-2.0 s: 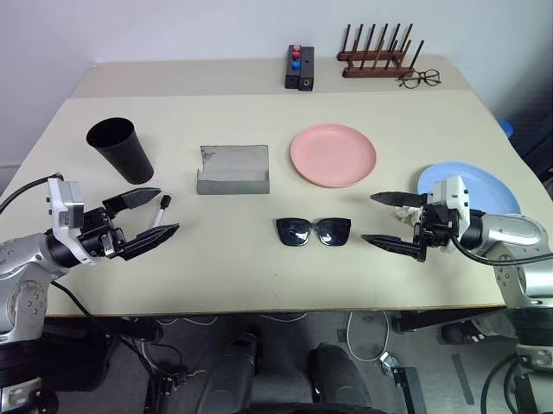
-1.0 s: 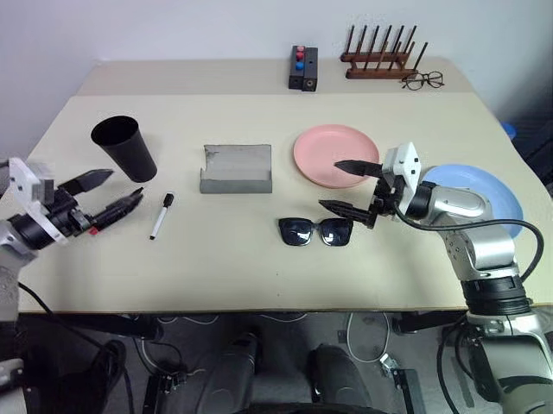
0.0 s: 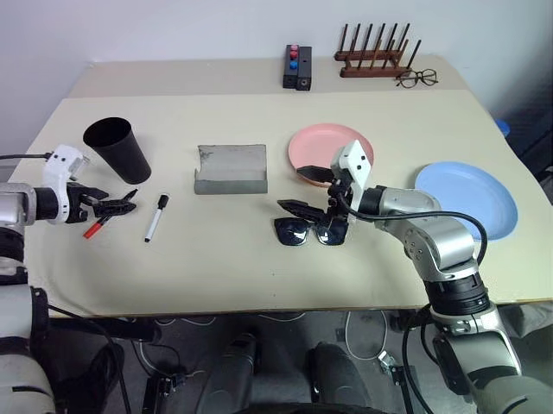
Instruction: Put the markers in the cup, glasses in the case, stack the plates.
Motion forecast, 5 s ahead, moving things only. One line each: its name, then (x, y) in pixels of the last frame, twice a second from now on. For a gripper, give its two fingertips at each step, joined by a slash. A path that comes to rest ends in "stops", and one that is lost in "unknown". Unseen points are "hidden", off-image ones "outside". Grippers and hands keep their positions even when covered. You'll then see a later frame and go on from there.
black marker with red cap: (111, 213) (109, 219) (91, 245) (84, 245) (86, 242) (91, 242) (103, 248) (115, 175) (87, 102) (78, 102) (84, 120)
white marker with black cap: (156, 217) (153, 219) (146, 223) (149, 222) (151, 220) stops
blue plate: (467, 201) (461, 198) (452, 193) (455, 194) (458, 196) stops
left gripper: (109, 195)/(137, 205) (118, 210)/(132, 216) (98, 230)/(105, 235) (88, 234)/(115, 248) (106, 223)/(123, 246) (116, 230)/(120, 235) (122, 229)/(127, 232) (120, 147)/(124, 152) (81, 75)/(87, 79) (66, 77)/(74, 80) (82, 93)/(99, 100)
right gripper: (296, 170)/(277, 202) (301, 173)/(281, 205) (300, 174)/(281, 206) (297, 176)/(279, 208) (295, 185)/(276, 219) (296, 187)/(279, 221) (290, 181)/(276, 223) (300, 160)/(285, 200) (308, 148)/(289, 184) (311, 141)/(290, 176) (312, 140)/(291, 177)

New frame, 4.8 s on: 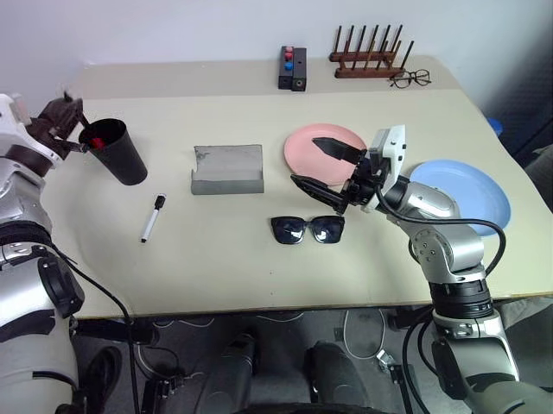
white marker with black cap: (153, 218) (151, 219) (149, 220) (151, 219) (153, 218) (156, 219) (161, 207) (146, 177) (115, 142) (84, 106) hidden
left gripper: (73, 98)/(82, 101) (97, 85)/(125, 98) (133, 119)/(167, 132) (147, 173)/(175, 184) (150, 191)/(177, 201) (161, 195)/(176, 201) (171, 185)/(177, 189) (151, 154)/(156, 156) (111, 115)/(118, 117) (71, 77)/(79, 77) (69, 90)/(98, 92)
right gripper: (312, 140)/(290, 176) (312, 142)/(291, 178) (313, 144)/(294, 182) (314, 157)/(299, 196) (313, 164)/(300, 204) (314, 163)/(299, 203) (314, 162)/(299, 202) (314, 159)/(299, 199) (316, 153)/(300, 193) (317, 148)/(301, 186) (318, 148)/(301, 186)

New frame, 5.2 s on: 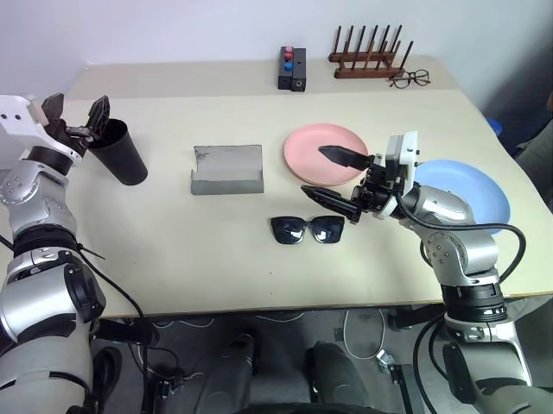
grey glasses case: (227, 170) (227, 170) (227, 170) (217, 179) (190, 202) (192, 239) (192, 240) (194, 239) stops
left gripper: (63, 93)/(106, 96) (194, 115)/(211, 142) (224, 157)/(236, 184) (228, 190)/(235, 206) (201, 213)/(206, 223) (197, 255)/(201, 264) (198, 258)/(202, 268) (209, 248)/(212, 261) (258, 204)/(255, 233) (305, 191)/(302, 219) (318, 215)/(314, 235)
right gripper: (318, 148)/(301, 186) (322, 152)/(306, 190) (343, 166)/(324, 201) (349, 171)/(330, 206) (344, 171)/(325, 207) (340, 174)/(323, 210) (333, 189)/(321, 230) (332, 193)/(322, 237) (347, 186)/(333, 226) (374, 198)/(358, 232) (378, 193)/(360, 228)

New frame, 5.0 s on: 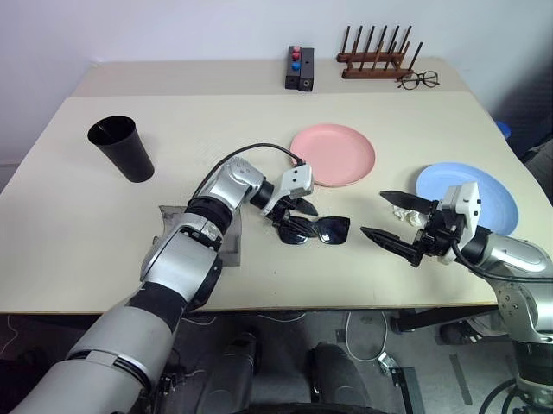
grey glasses case: (197, 236) (200, 236) (194, 238) (194, 238) (194, 238) (193, 243) (194, 246) stops
black sunglasses: (313, 230) (317, 231) (261, 199) (206, 219) (190, 237) (194, 252) (195, 245) (195, 247) (195, 249) stops
left gripper: (318, 215)/(314, 235) (321, 224)/(322, 230) (264, 189)/(267, 197) (211, 210)/(213, 217) (195, 230)/(198, 237) (200, 250)/(202, 257) (202, 238)/(199, 273) (202, 242)/(196, 276) (203, 239)/(195, 271) (200, 215)/(194, 239) (196, 187)/(196, 190)
right gripper: (378, 193)/(360, 228) (376, 191)/(357, 225) (365, 186)/(347, 223) (357, 186)/(340, 223) (356, 188)/(340, 225) (356, 188)/(340, 225) (356, 188)/(340, 225) (355, 186)/(339, 223) (353, 184)/(337, 222) (351, 186)/(336, 223) (347, 187)/(333, 226)

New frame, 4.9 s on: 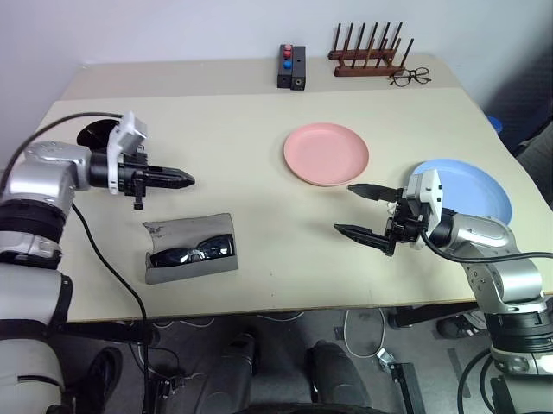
grey glasses case: (191, 248) (192, 252) (192, 260) stops
blue plate: (461, 198) (462, 198) (464, 199) (465, 200) (462, 198) (459, 190) (442, 148) (332, 116) (327, 152) stops
left gripper: (194, 179)/(194, 183) (204, 217)/(204, 221) (200, 245)/(200, 249) (213, 150)/(217, 173) (234, 168)/(234, 200) (247, 168)/(250, 208) (240, 152)/(251, 189) (219, 148)/(240, 178) (220, 150)/(243, 179) (242, 171)/(256, 203) (246, 175)/(258, 208)
right gripper: (347, 187)/(334, 226) (344, 188)/(330, 227) (345, 188)/(331, 227) (362, 166)/(342, 200) (419, 194)/(395, 221) (442, 203)/(425, 218) (430, 163)/(419, 169) (329, 139)/(318, 145) (322, 138)/(298, 168) (394, 183)/(369, 206) (405, 200)/(393, 208)

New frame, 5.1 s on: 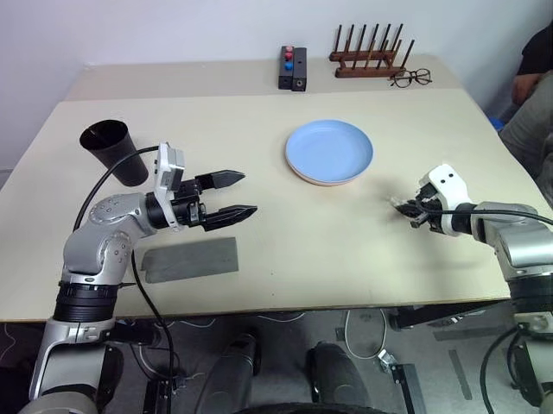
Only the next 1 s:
crumpled white tissue: (402, 206) (331, 136) (316, 159)
left gripper: (245, 175)/(258, 208) (223, 163)/(244, 191) (213, 175)/(233, 204)
right gripper: (404, 202)/(395, 207) (334, 134)/(323, 141) (343, 150)/(329, 175)

